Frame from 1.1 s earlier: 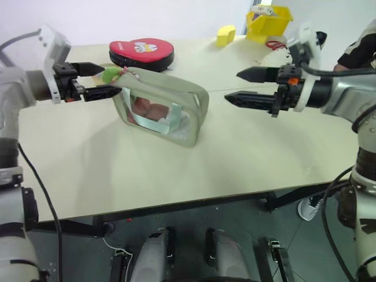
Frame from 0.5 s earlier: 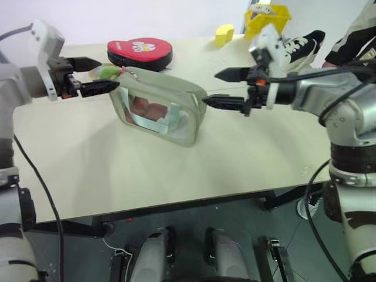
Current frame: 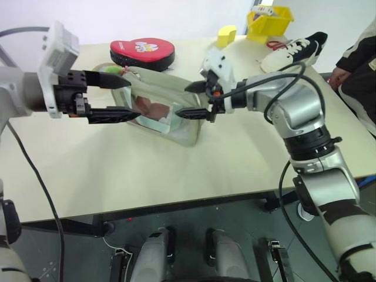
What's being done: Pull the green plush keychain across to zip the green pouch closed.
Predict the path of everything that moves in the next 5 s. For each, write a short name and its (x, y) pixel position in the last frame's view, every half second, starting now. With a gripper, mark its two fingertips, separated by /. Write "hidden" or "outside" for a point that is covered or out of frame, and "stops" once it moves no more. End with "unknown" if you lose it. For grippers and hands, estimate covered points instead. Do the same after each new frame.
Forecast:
green zip pouch: (162, 105) (173, 102) (187, 102) stops
green plush keychain: (115, 72) (121, 89) (139, 89) (137, 90) (139, 88) (138, 86) (139, 83) (159, 70) (170, 79) stops
left gripper: (132, 84)/(142, 113) (123, 82)/(135, 111) (123, 79)/(136, 107) (113, 82)/(131, 102) (121, 85)/(140, 102) (129, 87)/(146, 100) (137, 83)/(141, 86) (154, 67)/(161, 76) (145, 64)/(159, 86) (136, 72)/(149, 91) (141, 91)/(147, 97)
right gripper: (184, 89)/(175, 113) (201, 88)/(200, 94) (219, 81)/(219, 104) (203, 67)/(200, 88) (199, 89)/(195, 96) stops

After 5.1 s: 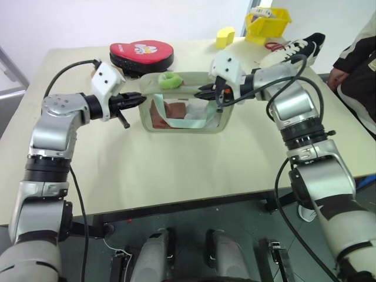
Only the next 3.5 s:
green zip pouch: (186, 102) (188, 102) (189, 102) (189, 101) (191, 101) (198, 103) stops
green plush keychain: (170, 80) (172, 80) (173, 80) (196, 76) (265, 65) hidden hidden (241, 124)
left gripper: (142, 94)/(147, 98) (144, 94)/(149, 98) (145, 93)/(150, 97) (146, 93)/(151, 97) (148, 92)/(153, 95) (154, 93)/(159, 98) (151, 90)/(159, 100) (142, 83)/(156, 105)
right gripper: (198, 89)/(194, 95) (189, 68)/(183, 93) (174, 70)/(170, 87) (187, 76)/(186, 80) (256, 68)/(254, 71) (258, 106)/(256, 109) (253, 108)/(244, 118) (277, 83)/(257, 106)

